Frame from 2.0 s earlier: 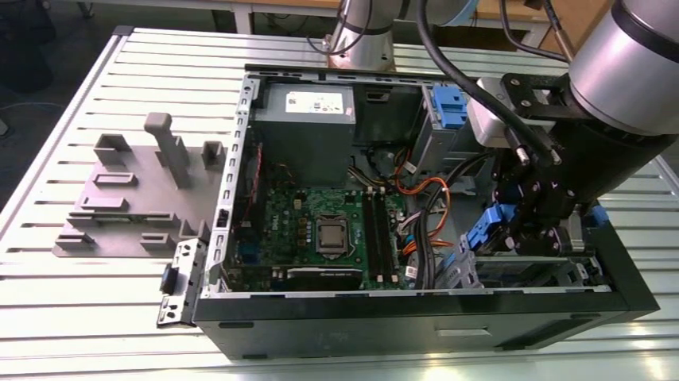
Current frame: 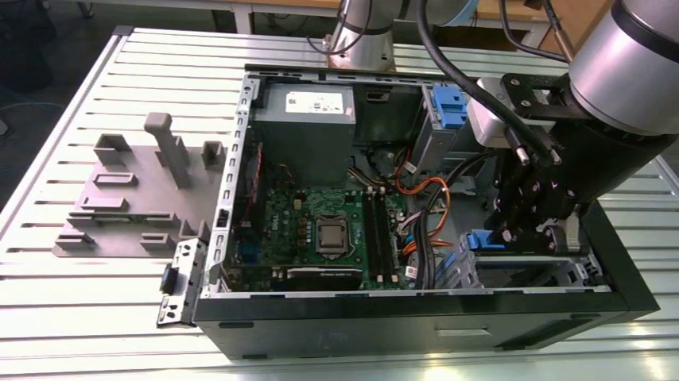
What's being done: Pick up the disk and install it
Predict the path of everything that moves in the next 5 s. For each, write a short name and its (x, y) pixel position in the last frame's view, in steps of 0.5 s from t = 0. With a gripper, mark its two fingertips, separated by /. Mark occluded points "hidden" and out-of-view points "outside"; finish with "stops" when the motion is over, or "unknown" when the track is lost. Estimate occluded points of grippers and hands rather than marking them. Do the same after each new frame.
gripper: (494, 226)/(499, 242) (496, 233)/(496, 235) (496, 234)/(496, 235) (496, 234)/(497, 235) (498, 234)/(498, 235) (502, 234)/(503, 235) (508, 234)/(508, 235) (512, 234)/(512, 235) (513, 234)/(513, 235) (515, 234)/(515, 235) (523, 234)/(523, 235)

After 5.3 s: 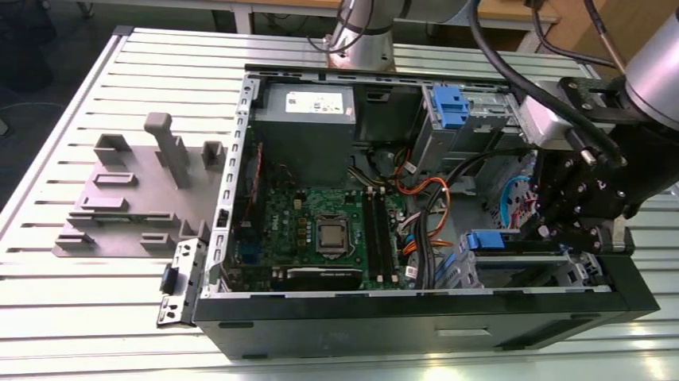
gripper: (530, 234)/(531, 235) (537, 234)/(537, 234) (538, 232)/(538, 233) (539, 230)/(540, 230) (544, 225)/(544, 226) (550, 220)/(550, 221) (553, 215)/(553, 216) (553, 215)/(553, 216) (554, 212)/(554, 212) (553, 209)/(553, 209) (551, 204)/(551, 204)

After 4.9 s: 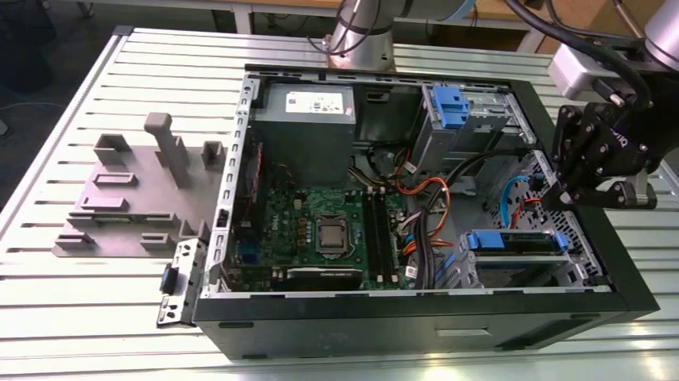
gripper: (551, 205)/(551, 205) (550, 202)/(551, 203) (553, 202)/(553, 203) (552, 200)/(556, 207) (553, 198)/(559, 209) (552, 194)/(563, 215) (551, 193)/(562, 213) (549, 190)/(560, 209) (551, 189)/(562, 208) (553, 190)/(565, 209) (555, 191)/(567, 211)

